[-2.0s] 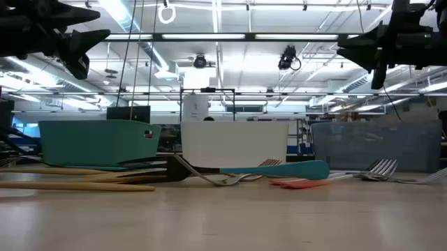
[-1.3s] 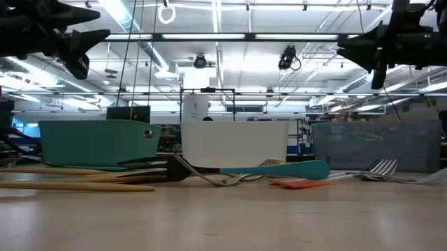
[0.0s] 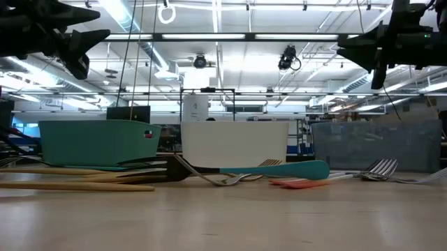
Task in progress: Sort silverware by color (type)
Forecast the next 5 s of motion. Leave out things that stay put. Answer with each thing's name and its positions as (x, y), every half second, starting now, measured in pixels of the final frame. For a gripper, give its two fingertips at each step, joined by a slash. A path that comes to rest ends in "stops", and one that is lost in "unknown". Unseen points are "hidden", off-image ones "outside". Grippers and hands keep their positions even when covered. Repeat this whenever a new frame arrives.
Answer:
robot's left gripper: (109, 33)/(100, 16) (109, 30)/(100, 13) (108, 12)/outside (112, 24)/(104, 8) (129, 50)/(128, 39) (140, 51)/(140, 41) (144, 64)/(144, 55) (144, 70)/(143, 61) (144, 72)/(143, 64) (143, 82)/(140, 76) (142, 93)/(138, 89)
robot's right gripper: (337, 45)/(337, 52) (338, 46)/(339, 50) (339, 46)/(339, 52) (327, 54)/(327, 61) (306, 58)/(306, 65) (259, 51)/(261, 57) (225, 59)/(228, 63) (222, 64)/(224, 69) (224, 69)/(227, 74) (227, 65)/(230, 71) (224, 94)/(227, 99)

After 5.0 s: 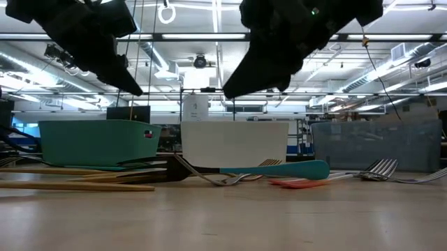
robot's left gripper: (142, 93)/(138, 89) (138, 82)/(128, 76) (97, 79)/(80, 66) (67, 123)/(46, 114) (75, 115)/(55, 106) (137, 82)/(130, 77) (151, 70)/(147, 62) (147, 76)/(144, 68) (119, 102)/(114, 96) (121, 102)/(116, 96) (148, 23)/(139, 13)
robot's right gripper: (224, 94)/(227, 99) (218, 99)/(220, 104) (227, 98)/(230, 103) (228, 98)/(230, 103) (236, 107)/(238, 111) (228, 99)/(230, 104) (239, 111)/(240, 114) (201, 131)/(205, 133) (172, 153)/(177, 151) (175, 165)/(179, 163) (182, 173)/(183, 172)

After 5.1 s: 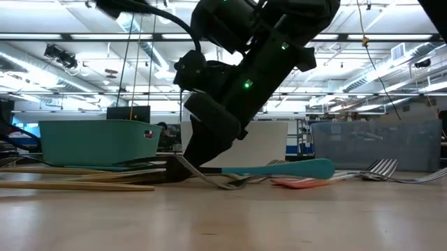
silver fork: (191, 172) (193, 139) (200, 102) (222, 91) (232, 112) hidden hidden hidden hidden hidden hidden
black fork with teal handle: (226, 169) (237, 175) stops
robot's left gripper: (154, 6)/outside (150, 47)/(146, 40) (153, 48)/(151, 42) (154, 46)/(151, 39) (154, 44)/(152, 36) (154, 45)/(151, 38) (153, 63)/(149, 61) (151, 65)/(144, 62) (150, 36)/(137, 26) (127, 29)/(109, 13) (127, 95)/(115, 89)
robot's right gripper: (183, 174)/(184, 173) (190, 125)/(191, 125) (201, 102)/(202, 102) (226, 89)/(227, 88) (230, 119)/(231, 118) (233, 127)/(235, 125) (227, 112)/(231, 111) (196, 71)/(199, 73) (188, 61)/(192, 65) (199, 62)/(202, 68) (221, 99)/(223, 102)

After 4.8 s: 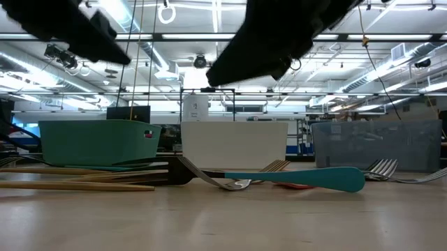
black fork with teal handle: (237, 175) (237, 175) (237, 175) (237, 175) (237, 175) (237, 174) (236, 156) (236, 137) (247, 114) (249, 99) (224, 96)
robot's left gripper: (128, 68)/(116, 59) (128, 111)/(119, 108) (126, 110)/(116, 108) (134, 108)/(126, 106) (131, 111)/(123, 109) (131, 111)/(123, 109) (133, 110)/(125, 108) (134, 108)/(127, 105) (148, 82)/(140, 77) (153, 66)/(143, 56) (154, 81)/(145, 78)
robot's right gripper: (210, 81)/(213, 86) (228, 104)/(229, 108) (248, 140)/(248, 142) (256, 172)/(254, 169) (266, 187)/(263, 183) (270, 188)/(270, 187) (264, 168)/(264, 167) (257, 146)/(258, 146) (264, 122)/(264, 122) (262, 109)/(263, 108) (233, 98)/(233, 97)

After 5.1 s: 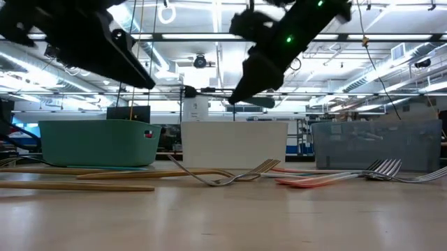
black fork with teal handle: (218, 96) (233, 119) hidden hidden hidden hidden hidden hidden hidden hidden hidden
white plastic bin: (235, 144) (235, 144) (240, 145) (244, 145) stops
robot's left gripper: (154, 88)/(147, 88) (150, 66)/(145, 65) (150, 89)/(150, 95) (156, 95)/(155, 99) (143, 92)/(140, 92) (133, 84)/(126, 81) (126, 87)/(119, 83) (120, 89)/(112, 82) (122, 86)/(113, 78) (124, 83)/(114, 75) (112, 92)/(103, 83)
robot's right gripper: (231, 104)/(231, 104) (244, 123)/(244, 122) (250, 135)/(250, 135) (254, 137)/(254, 137) (254, 137)/(257, 138) (239, 101)/(243, 104) (216, 71)/(220, 78) (215, 67)/(219, 74) (219, 83)/(223, 89) (214, 79)/(218, 84) (213, 81)/(218, 86)

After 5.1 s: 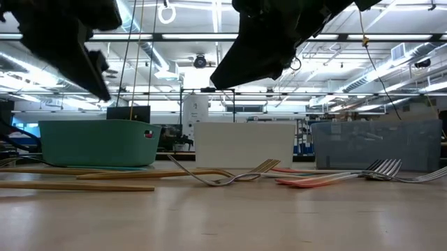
robot's left gripper: (107, 103)/(99, 95) (101, 129)/(94, 126) (90, 132)/(81, 127) (77, 113)/(67, 100) (61, 123)/(46, 113) (50, 122)/(34, 112) (40, 156)/(21, 156) (24, 178)/outside (3, 188)/outside outside outside
robot's right gripper: (214, 82)/(218, 88) (231, 107)/(235, 111) (241, 113)/(244, 117) (243, 116)/(247, 118) (241, 114)/(245, 116) (237, 108)/(241, 111) (236, 107)/(240, 110) stops

